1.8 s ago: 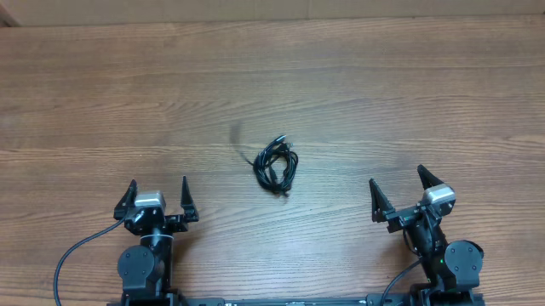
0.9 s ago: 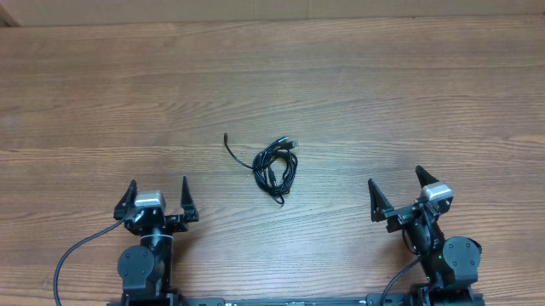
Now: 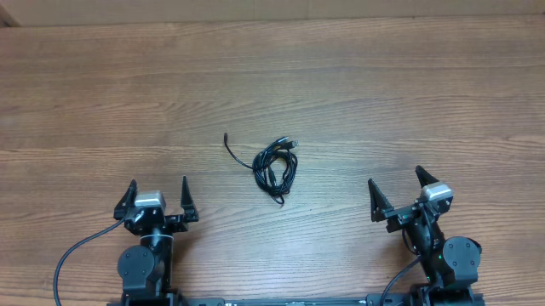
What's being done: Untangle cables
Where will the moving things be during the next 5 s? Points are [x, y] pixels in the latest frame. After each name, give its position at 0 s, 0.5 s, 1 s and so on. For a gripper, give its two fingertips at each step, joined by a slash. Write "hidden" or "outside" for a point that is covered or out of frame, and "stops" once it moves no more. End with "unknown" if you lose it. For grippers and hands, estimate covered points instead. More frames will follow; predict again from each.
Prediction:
robot's left gripper: [138, 182]/[184, 178] [138, 182]/[184, 178] [138, 182]/[184, 178] [151, 178]/[196, 180] [152, 179]/[198, 183] [153, 185]/[199, 188] [151, 187]/[198, 191] [156, 186]/[201, 188] [193, 180]/[230, 188] [198, 190]/[230, 188] [164, 193]/[204, 182]

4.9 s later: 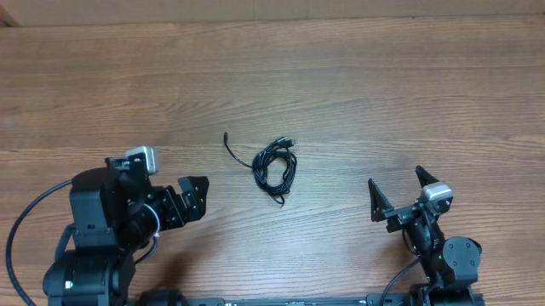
black cable bundle: [272, 167] [272, 167] [272, 167] [272, 167] [272, 167] [272, 167] [272, 167] [272, 168] [283, 175] [281, 179] [280, 181]
robot's left gripper: [166, 190]/[206, 180] [164, 194]/[201, 182] [160, 196]/[197, 183] [179, 185]/[216, 177] [216, 189]/[255, 187] [231, 185]/[271, 180] [252, 180]/[284, 177] [261, 187]/[280, 178] [264, 186]/[264, 186] [265, 177]/[265, 177] [265, 177]/[265, 177]

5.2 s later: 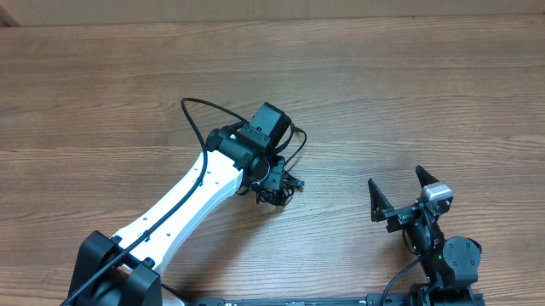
black cable bundle: [280, 181] [281, 182] [289, 187] [295, 190] stops
robot's left gripper: [265, 177]/[265, 177] [266, 179]/[266, 179] [282, 189]/[286, 188] [267, 185]/[291, 190] [269, 204]/[280, 205] [277, 204]/[278, 204] [268, 203]/[296, 204] [268, 203]/[297, 204] [266, 203]/[299, 205] [262, 209]/[299, 206] [279, 207]/[282, 207]

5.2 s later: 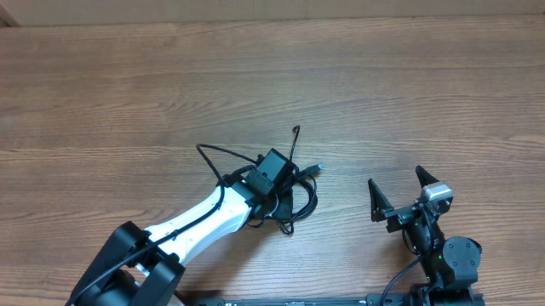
black cable bundle: [298, 193] [299, 193] [299, 193] [299, 193] [299, 193] [299, 193] [305, 177] [285, 154] [279, 166] [278, 170] [277, 171]
robot's left gripper: [280, 207]/[281, 207] [263, 203]/[298, 211] [259, 182]/[293, 184] [272, 197]/[287, 195] [258, 193]/[274, 188] [271, 208]/[291, 205] [293, 182]/[293, 182] [278, 124]/[278, 124] [273, 140]/[273, 140] [267, 147]/[268, 147] [270, 141]/[270, 141]

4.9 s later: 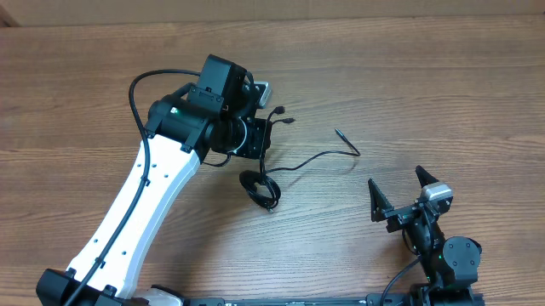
black cable bundle: [278, 171] [276, 173] [275, 173] [272, 186] [281, 173] [290, 160] [298, 147] [305, 140] [305, 144] stops
robot's left gripper: [269, 144]/[269, 144] [268, 148]/[268, 148] [265, 144]/[265, 144] [274, 167]/[275, 167] [257, 158]/[257, 158] [269, 149]/[269, 149] [273, 113]/[275, 112] [261, 134]/[273, 130] [255, 167]/[276, 161] [269, 176]/[269, 176] [266, 140]/[266, 140]
robot's right gripper: [372, 181]/[415, 168] [372, 181]/[415, 168] [372, 181]/[415, 168] [361, 188]/[398, 171] [350, 202]/[363, 195] [350, 215]/[355, 201] [346, 216]/[353, 219] [348, 214]/[358, 225] [351, 210]/[362, 224] [351, 212]/[366, 224] [368, 204]/[398, 211]

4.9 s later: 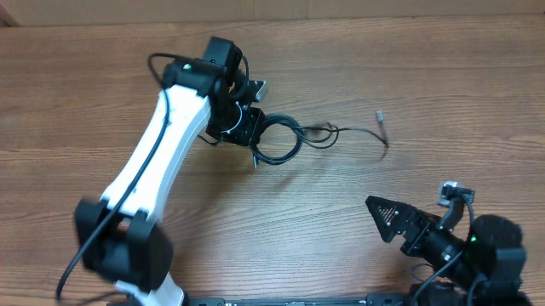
black cable bundle: [298, 139] [318, 167] [337, 196] [343, 215] [341, 213] [328, 208] [320, 202] [312, 193] [301, 185] [296, 190] [291, 196]
robot's left gripper: [258, 141]/[258, 141] [285, 158]/[285, 158] [303, 176]/[303, 176] [309, 198]/[309, 198] [317, 173]/[318, 173] [302, 169]/[302, 170] [224, 142]/[265, 140] [183, 180]/[230, 161] [251, 178]/[279, 155] [296, 177]/[297, 176] [281, 171]/[281, 171]
robot's right gripper: [368, 204]/[395, 210] [353, 194]/[382, 185] [339, 192]/[369, 168] [333, 191]/[334, 190] [326, 197]/[327, 196] [314, 186]/[314, 185] [313, 192]/[313, 192] [316, 163]/[316, 163] [301, 155]/[302, 155] [298, 158]/[298, 158] [294, 185]/[294, 185]

